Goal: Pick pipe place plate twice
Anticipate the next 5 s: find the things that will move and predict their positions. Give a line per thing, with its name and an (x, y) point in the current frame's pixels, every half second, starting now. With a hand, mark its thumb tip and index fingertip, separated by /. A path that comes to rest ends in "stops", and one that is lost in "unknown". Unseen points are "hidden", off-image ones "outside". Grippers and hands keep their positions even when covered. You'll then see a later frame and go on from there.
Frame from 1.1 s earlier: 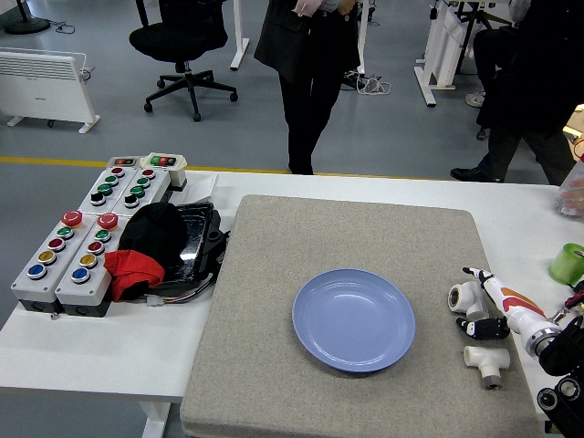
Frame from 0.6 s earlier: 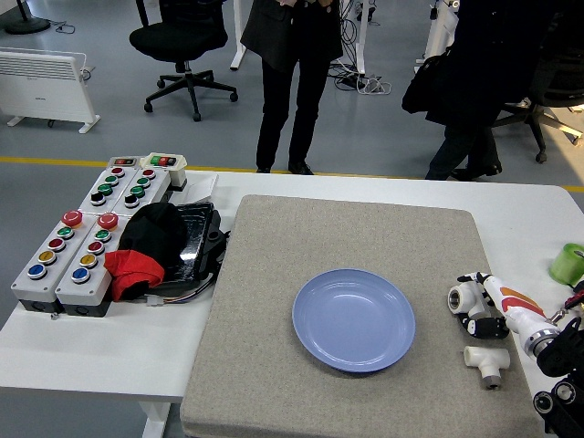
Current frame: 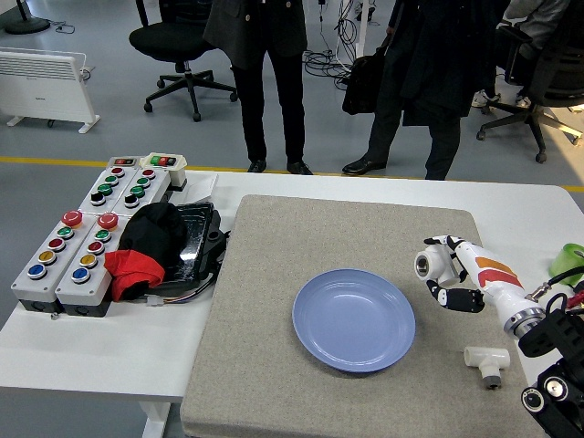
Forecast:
white tee pipe fitting with wide socket: (436, 266) (349, 293) (328, 315) (325, 321) stops
white tee pipe fitting with protruding metal thread: (487, 363) (487, 363) (487, 363) (487, 363) (487, 363) (487, 363) (487, 363) (487, 363) (487, 362) (482, 353) (457, 319)
five-fingered robot hand: (429, 283)/(424, 241) (346, 312)/(330, 269) (327, 333)/(308, 286) (335, 327)/(318, 266) (381, 319)/(369, 253) (464, 349)/(448, 280) (481, 379)/(460, 320) (487, 386)/(468, 335) (487, 386)/(470, 339) (477, 378)/(466, 334) (452, 346)/(442, 301)

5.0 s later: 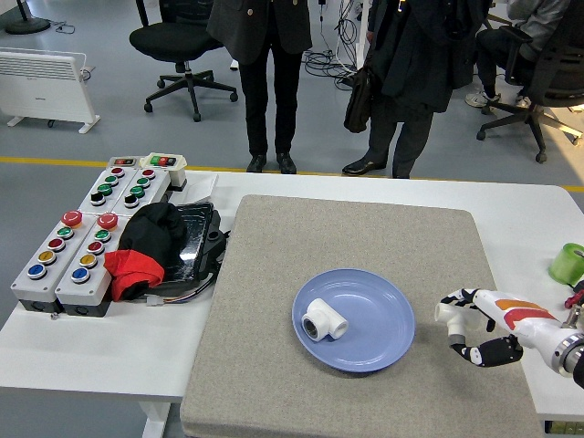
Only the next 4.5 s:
white tee pipe fitting with protruding metal thread: (457, 319) (393, 301) (366, 306) (370, 309) stops
five-fingered robot hand: (452, 346)/(442, 301) (390, 327)/(377, 283) (366, 330)/(350, 289) (375, 329)/(356, 287) (389, 307)/(367, 258) (413, 243)/(411, 191) (494, 228)/(504, 189) (582, 255)/(572, 218) (582, 257)/(576, 218) (582, 259)/(579, 217)

